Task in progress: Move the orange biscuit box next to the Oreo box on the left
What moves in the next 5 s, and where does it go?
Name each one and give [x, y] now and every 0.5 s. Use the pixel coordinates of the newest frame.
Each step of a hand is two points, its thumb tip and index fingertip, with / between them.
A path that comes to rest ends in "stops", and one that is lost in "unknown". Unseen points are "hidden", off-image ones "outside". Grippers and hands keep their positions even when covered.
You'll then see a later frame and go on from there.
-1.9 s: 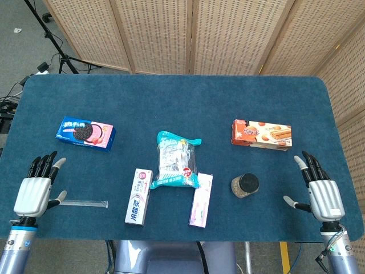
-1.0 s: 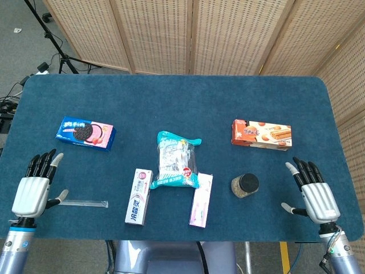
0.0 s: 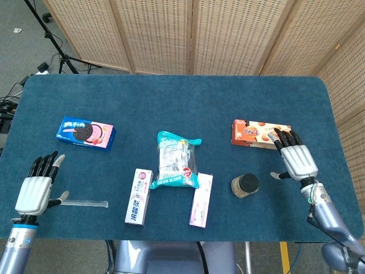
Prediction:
orange biscuit box: [262, 135] [262, 135] [262, 135] [261, 135] [257, 133] [241, 127] [211, 122] [191, 124] [184, 125] [180, 125] [181, 125]
left robot hand: [68, 192]/[64, 155] [71, 194]/[68, 158] [74, 196]/[73, 160] [78, 199]/[78, 163] [78, 199]/[79, 163] [78, 198]/[78, 162] [78, 199]/[79, 162] [77, 199]/[77, 162] [78, 199]/[78, 162] stops
right robot hand: [271, 174]/[269, 134] [273, 160]/[271, 124] [275, 151]/[274, 118] [275, 150]/[275, 121] [273, 147]/[272, 119] [259, 141]/[256, 113] [230, 134]/[227, 106] [208, 136]/[205, 109] [199, 138]/[198, 110] [197, 138]/[198, 107] [208, 135]/[209, 100]

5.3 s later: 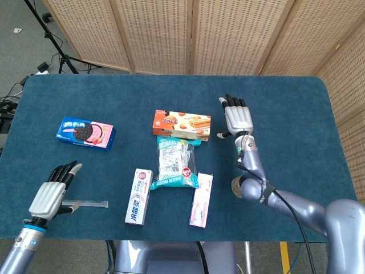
left robot hand: [80, 202]/[81, 164] [84, 202]/[84, 166] [91, 190]/[95, 154] [108, 168]/[114, 133] [131, 141]/[141, 108] [154, 127]/[166, 96] [173, 133]/[186, 104] [175, 138]/[189, 109] [172, 140]/[187, 111] [170, 139]/[183, 112] [169, 136]/[182, 109]
right robot hand: [218, 135]/[220, 98] [248, 164]/[253, 124] [287, 191]/[291, 152] [292, 189]/[298, 150] [293, 188]/[300, 149] [295, 186]/[305, 148] [297, 185]/[309, 146] [298, 185]/[310, 146] stops

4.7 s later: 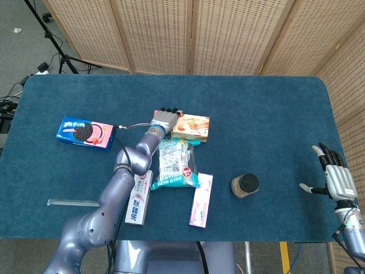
orange biscuit box: [180, 126] [180, 121] [177, 106] [178, 110] [128, 117] [87, 138] [66, 155] [59, 163] [59, 162] [67, 159] [71, 161]
left robot hand: [169, 139]/[182, 112] [169, 134]/[182, 107] [165, 120]/[178, 91] [162, 120]/[178, 93] [112, 130]/[127, 97] [69, 153]/[83, 118] [49, 170]/[62, 136] [44, 177]/[56, 146] [46, 176]/[56, 147] [55, 172]/[65, 144] [59, 171]/[69, 143]
right robot hand: [300, 184]/[313, 147] [299, 184]/[311, 146] [301, 183]/[313, 146] [299, 185]/[310, 147] [297, 188]/[307, 150] [298, 188]/[308, 150] [298, 188]/[308, 150] [297, 189]/[305, 152] stops

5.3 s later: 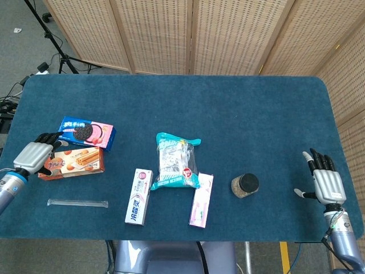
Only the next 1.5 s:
left robot hand: [59, 171]/[68, 144] [63, 159]/[70, 130] [64, 177]/[67, 145] [65, 195]/[65, 160]
right robot hand: [294, 190]/[303, 152] [292, 191]/[299, 153] [287, 195]/[292, 156] [285, 203]/[286, 163]

